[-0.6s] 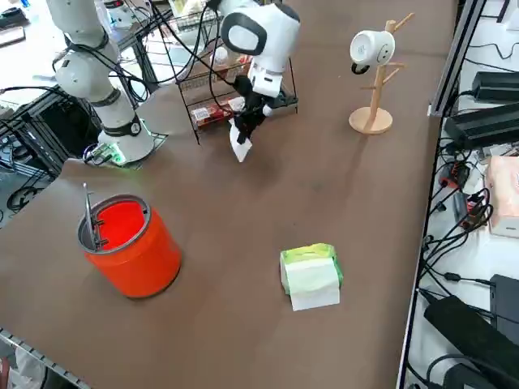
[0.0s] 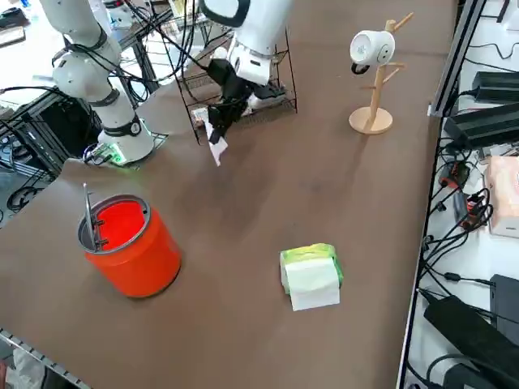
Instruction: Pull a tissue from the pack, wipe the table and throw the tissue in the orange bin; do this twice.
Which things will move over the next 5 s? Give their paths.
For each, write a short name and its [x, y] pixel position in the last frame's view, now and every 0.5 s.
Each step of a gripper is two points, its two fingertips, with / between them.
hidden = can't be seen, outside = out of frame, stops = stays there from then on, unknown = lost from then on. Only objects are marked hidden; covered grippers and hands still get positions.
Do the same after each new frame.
white tissue: [216, 144] [178, 159] [140, 174] [129, 192] [124, 207] [122, 215] hidden hidden hidden hidden hidden
gripper: [215, 142]/[215, 142] [177, 151]/[177, 151] [139, 167]/[140, 167] [125, 186]/[125, 186] [122, 203]/[123, 203] [116, 216]/[117, 215] [113, 225]/[124, 217] [109, 226]/[134, 208] [149, 194]/[170, 176] [202, 141]/[220, 120] [229, 88]/[243, 65]

